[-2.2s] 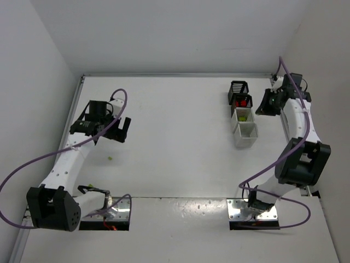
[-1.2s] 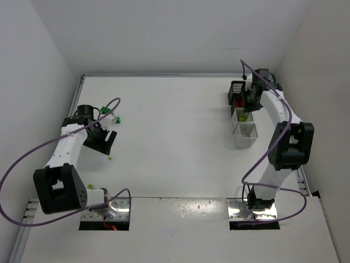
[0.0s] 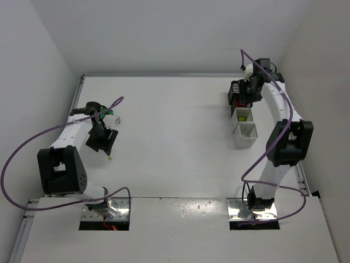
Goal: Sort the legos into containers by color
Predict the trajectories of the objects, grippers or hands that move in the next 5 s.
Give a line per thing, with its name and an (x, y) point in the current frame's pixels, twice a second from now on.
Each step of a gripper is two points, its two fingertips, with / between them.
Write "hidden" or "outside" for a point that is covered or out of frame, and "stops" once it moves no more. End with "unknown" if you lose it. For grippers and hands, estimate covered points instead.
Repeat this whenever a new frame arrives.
small lime lego: hidden (90, 186) hidden hidden hidden hidden hidden hidden (149, 127) (162, 118) (166, 117)
robot's left gripper: (98, 151)/(109, 155) (79, 176)/(88, 177) (81, 185)/(90, 186) (85, 187)/(92, 189) (87, 187)/(93, 189) (88, 187)/(93, 190) (89, 188)/(92, 189) (102, 143)/(104, 144) (147, 130)/(147, 132) (165, 119)/(166, 121) (167, 119)/(168, 121)
robot's right gripper: (241, 103)/(248, 102) (237, 104)/(244, 103) (236, 103)/(242, 102) (236, 104)/(243, 102) (235, 102)/(242, 101) (235, 103)/(241, 102) (234, 103)/(241, 102) (219, 112)/(224, 111) (193, 116)/(196, 121) (174, 114)/(175, 120) (165, 113)/(166, 120)

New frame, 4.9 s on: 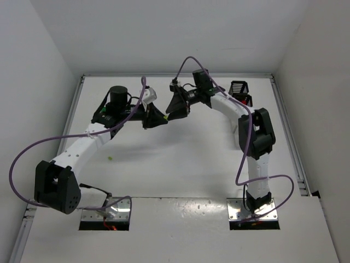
small lime lego: (166, 117) (166, 117) (164, 151) (172, 171) (184, 182) (187, 185) hidden hidden hidden hidden hidden
robot's left gripper: (167, 119)/(168, 121) (168, 118)/(169, 120) (162, 114)/(169, 129) (141, 114)/(154, 124) (107, 115)/(124, 117) (101, 121)/(115, 120) (98, 128)/(112, 127) (97, 131)/(111, 130) stops
robot's right gripper: (166, 113)/(167, 119) (164, 117)/(165, 120) (176, 120)/(176, 120) (205, 114)/(206, 114) (195, 166)/(193, 158) (190, 182)/(186, 173) (187, 184)/(182, 177) (192, 188)/(187, 181) (191, 189)/(186, 182) (190, 188)/(186, 183) (187, 183)/(185, 180)

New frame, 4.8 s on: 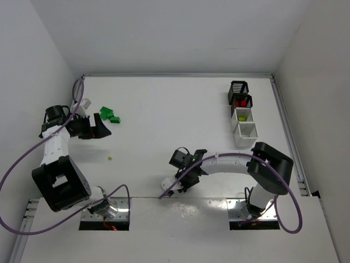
robot's left gripper: (97, 133)/(111, 133) (99, 133)/(114, 133) (106, 120)/(122, 122) (104, 123)/(120, 124) (101, 130)/(116, 134) (102, 153)/(112, 157) (106, 152)/(113, 155) (108, 158)/(114, 160) (109, 157)/(113, 159) (121, 144)/(123, 145) (159, 122)/(160, 124)
robot's right gripper: (188, 186)/(186, 184) (184, 155)/(184, 152) (240, 111)/(242, 110) (243, 118)/(245, 117) (237, 118)/(251, 113) (232, 114)/(247, 110) (230, 106)/(245, 102) (228, 107)/(242, 102) (224, 108)/(238, 103) (206, 125)/(213, 126) (183, 111)/(184, 119)

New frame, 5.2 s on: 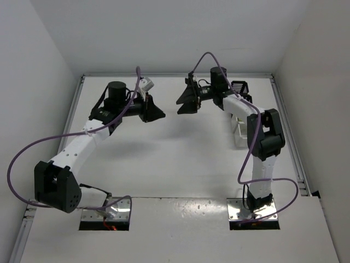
small flat lime lego: hidden (173, 111) (173, 110) hidden (179, 145) (192, 142) (193, 143) (194, 143) (194, 143) (194, 143) hidden
robot's left gripper: (164, 113)/(165, 115) (172, 110)/(174, 112) (173, 110)/(175, 112) (172, 106)/(175, 110) (169, 106)/(176, 113) (129, 108)/(142, 113) (124, 118)/(136, 121) (125, 119)/(137, 121) (123, 118)/(136, 121) (121, 118)/(136, 120) (120, 117)/(135, 118)
robot's right gripper: (176, 103)/(177, 113) (169, 103)/(170, 113) (166, 104)/(167, 114) (167, 107)/(167, 110) (166, 107)/(167, 110) (187, 116)/(189, 120) (199, 132)/(203, 130) (196, 138)/(200, 133) (193, 142)/(197, 137) (191, 144)/(195, 139) (193, 145)/(195, 143)

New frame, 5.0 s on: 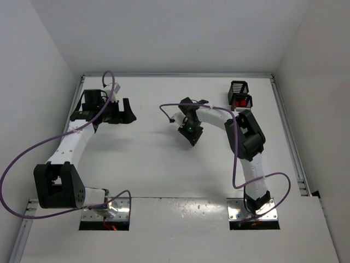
square green lego: hidden hidden hidden hidden (103, 116) (103, 116) (103, 116) (105, 115) (120, 118) (137, 122) (161, 126)
robot's left gripper: (120, 117)/(135, 118) (122, 116)/(138, 118) (127, 114)/(143, 120) (123, 114)/(139, 119) (94, 116)/(111, 117) (90, 113)/(105, 115) (94, 114)/(107, 115) (100, 114)/(109, 115) (108, 121)/(115, 124) (137, 120)/(143, 124) (169, 127)/(173, 133)
robot's right gripper: (193, 145)/(195, 143) (202, 129)/(202, 128) (245, 120)/(246, 119) (247, 113)/(248, 113) (242, 115)/(249, 112) (239, 113)/(247, 111) (238, 109)/(246, 107) (236, 110)/(243, 107) (214, 124)/(219, 123) (195, 117)/(198, 123) (174, 121)/(177, 129)

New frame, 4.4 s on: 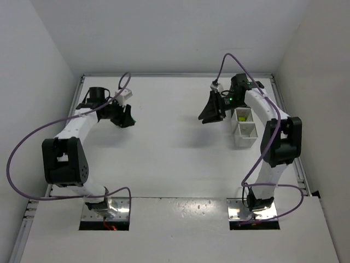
square green lego: (132, 121) (156, 125) (173, 128) (183, 125) (234, 117) (249, 128) (249, 132) (247, 134) stops
long green lego: hidden hidden (108, 108) (108, 108) hidden hidden hidden (108, 108) (120, 126) (143, 141) (156, 142)
sloped green lego: hidden hidden hidden hidden (121, 124) (121, 124) (121, 124) (121, 124) (128, 127) (138, 129) (142, 129)
robot's left gripper: (129, 120)/(135, 124) (166, 128)/(170, 133) (171, 127)/(175, 132) (164, 121)/(173, 130) (139, 115)/(153, 122) (122, 109)/(138, 114) (100, 101)/(113, 102) (100, 103)/(106, 103) (111, 120)/(114, 120) (151, 138)/(154, 139) (131, 110)/(142, 112)
robot's right gripper: (199, 119)/(202, 122) (176, 120)/(179, 127) (169, 125)/(171, 131) (180, 122)/(181, 125) (234, 113)/(238, 113) (249, 130)/(253, 130) (246, 126)/(259, 123) (244, 123)/(258, 121) (243, 122)/(257, 120) (236, 119)/(250, 117) (215, 127)/(224, 124)

